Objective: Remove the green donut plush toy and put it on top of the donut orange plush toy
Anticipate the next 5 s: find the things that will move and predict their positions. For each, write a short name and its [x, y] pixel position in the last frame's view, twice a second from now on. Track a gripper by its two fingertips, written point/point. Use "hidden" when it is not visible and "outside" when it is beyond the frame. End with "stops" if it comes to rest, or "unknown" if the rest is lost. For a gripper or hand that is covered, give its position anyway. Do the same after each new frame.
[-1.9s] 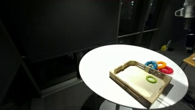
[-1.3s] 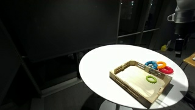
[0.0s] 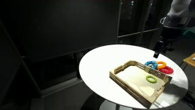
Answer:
gripper: [163, 54]/[156, 58] [162, 59]/[154, 63] [158, 63]/[150, 66] [157, 66]/[149, 69] [159, 70]/[150, 74] [158, 74]/[150, 78] [157, 77]/[149, 81] [156, 78]/[148, 82] [157, 79]/[149, 83] stops

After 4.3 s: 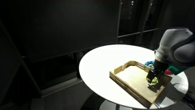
green plush donut: [152, 80] [151, 79] [150, 79] [149, 78] [148, 78] [147, 78] stops
gripper: [158, 79]/[149, 83] [158, 80]/[149, 84] [156, 80]/[149, 84] [154, 80]/[149, 82] [151, 73]/[146, 75] [153, 70]/[144, 73] [153, 71]/[144, 73] [151, 73]/[142, 76] [150, 76]/[141, 79] [148, 77]/[139, 80] [146, 78]/[140, 80]

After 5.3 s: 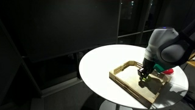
green plush donut: [146, 78] [145, 78] [143, 72] [142, 62] [149, 58] [157, 59] [161, 62] [162, 65] stops
gripper: [144, 78]/[141, 80] [143, 78]/[141, 79] [140, 73]/[139, 73] [140, 62]/[138, 62] [147, 58]/[145, 58] [155, 59]/[153, 59] [159, 62]/[157, 62] [161, 64]/[157, 64] [165, 63]/[155, 64] [166, 60]/[155, 61] [170, 57]/[159, 58]

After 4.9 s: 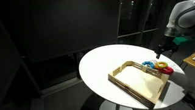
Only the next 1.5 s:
gripper: [169, 58]/[158, 59] [176, 54]/[165, 56] [183, 44]/[173, 46] [191, 34]/[180, 36]

